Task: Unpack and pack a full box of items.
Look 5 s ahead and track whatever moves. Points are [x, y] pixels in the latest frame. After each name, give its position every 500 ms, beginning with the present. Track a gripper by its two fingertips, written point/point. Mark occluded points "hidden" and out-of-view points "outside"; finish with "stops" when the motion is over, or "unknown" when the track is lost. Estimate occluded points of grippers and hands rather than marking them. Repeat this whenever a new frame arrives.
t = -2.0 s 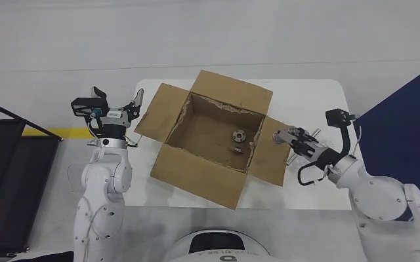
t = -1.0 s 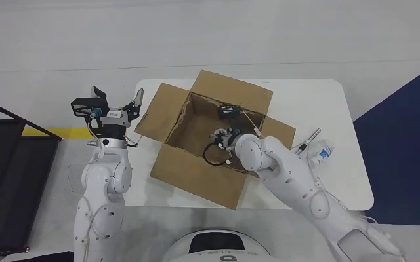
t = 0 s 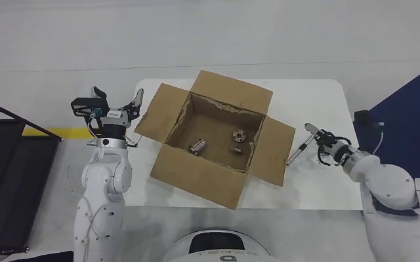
short metal cylinder: [198, 147] [211, 155] [220, 157] [223, 157] [215, 155] stops
clear plastic bottle: [318, 155] [318, 155] [322, 148] [325, 134] [322, 128] [272, 117] [220, 123] [211, 131] [207, 137] stops
robot's right gripper: [304, 123]/[323, 142] [310, 141]/[333, 165] [313, 150]/[322, 158] [330, 128]/[331, 135] [324, 123]/[323, 129] [267, 116]/[274, 118] [213, 121]/[224, 118] [200, 124]/[234, 115] [296, 126]/[324, 151] [296, 134]/[317, 147] [300, 139]/[312, 145]

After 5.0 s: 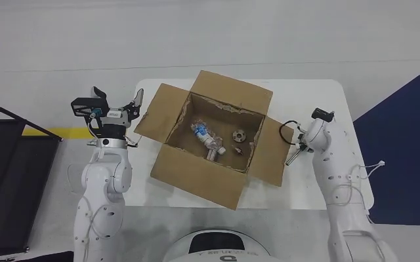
long metal rod: [303, 147] [308, 148] [318, 140] [286, 113] [236, 129] [223, 134] [221, 135] [219, 133] [218, 131] stops
robot's right gripper: [300, 139]/[312, 145] [307, 147]/[309, 149] [319, 138]/[320, 140] [290, 105]/[291, 106] [212, 115]/[215, 114] [213, 124]/[219, 119] [215, 126]/[251, 113] [270, 143]/[295, 147] [271, 127]/[276, 127] [272, 103]/[272, 103] [262, 97]/[270, 100]

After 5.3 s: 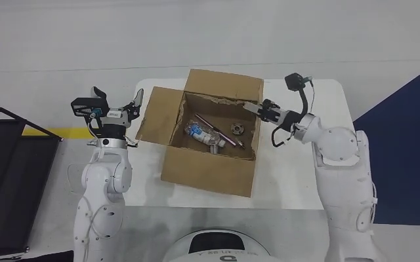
cardboard box: [207, 132] [207, 132] [208, 132] [208, 132] [209, 132] [210, 132] [212, 133] [213, 137] [213, 143] stops
robot's left gripper: [94, 89]/[144, 91] [94, 89]/[144, 91] [54, 110]/[100, 101] [104, 113]/[143, 121] [111, 95]/[154, 108] [154, 98]/[187, 120] stops
robot's right gripper: [243, 105]/[261, 105] [206, 119]/[237, 114] [212, 114]/[245, 111] [217, 113]/[249, 112] [224, 115]/[254, 117] [240, 121]/[268, 125] [243, 118]/[270, 122] [254, 78]/[268, 94] [272, 85]/[263, 94] [269, 91]/[264, 101] [269, 91]/[264, 101]

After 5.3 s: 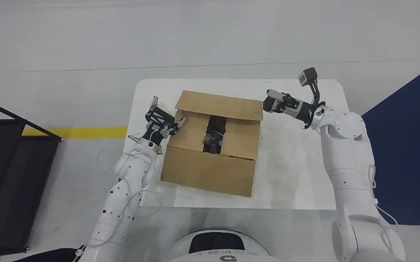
cardboard box: [213, 143] [213, 143] [212, 143] [213, 140] [216, 131] stops
robot's left gripper: [152, 96]/[187, 117] [133, 103]/[167, 126] [139, 126]/[164, 155] [142, 119]/[170, 153] [143, 98]/[178, 122] [144, 94]/[178, 117] [120, 71]/[178, 99] [128, 80]/[177, 106] [125, 85]/[159, 103] [134, 99]/[162, 122] [150, 109]/[171, 138]
robot's right gripper: [269, 91]/[264, 101] [257, 113]/[255, 116] [245, 107]/[248, 112] [243, 106]/[247, 113] [272, 99]/[262, 104] [250, 115]/[250, 121] stops

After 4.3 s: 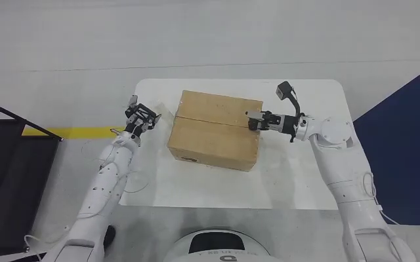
clear tape strip: [165, 115] [165, 115] [166, 114] [167, 112] [168, 110] [180, 112] [197, 116] [209, 118] [215, 119] stops
robot's left gripper: [132, 95]/[162, 115] [144, 107]/[166, 135] [153, 103]/[176, 130] [156, 99]/[180, 126] [146, 89]/[176, 115] [163, 85]/[192, 116] [188, 89]/[210, 122] [218, 91]/[233, 127] [239, 96]/[250, 132] [195, 61]/[228, 97] [148, 62]/[186, 86]
robot's right gripper: [247, 113]/[249, 121] [247, 113]/[249, 121] [247, 113]/[249, 121] [247, 113]/[249, 121] [247, 113]/[249, 121] [247, 113]/[249, 121] [252, 112]/[252, 119] [293, 135]/[281, 133] [294, 137]/[281, 135] [282, 128]/[270, 123] [267, 115]/[259, 121]

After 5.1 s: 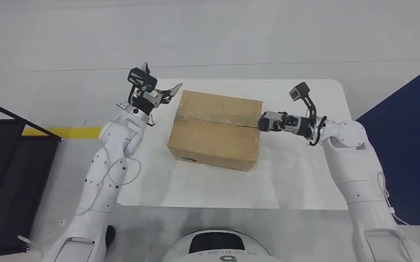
robot's left gripper: [144, 63]/[182, 86] [146, 72]/[181, 94] [142, 85]/[173, 109] [158, 88]/[185, 115] [157, 86]/[185, 114] [162, 86]/[189, 114] [162, 86]/[189, 116] [167, 87]/[192, 116] [171, 88]/[194, 118] stops
robot's right gripper: [266, 114]/[258, 121] [258, 115]/[254, 125] [255, 114]/[252, 126] [252, 114]/[251, 125] [251, 113]/[249, 125] [251, 112]/[249, 124] [257, 113]/[253, 124] [262, 114]/[259, 124] [269, 114]/[265, 124] [274, 111]/[270, 120] [274, 108]/[272, 121]

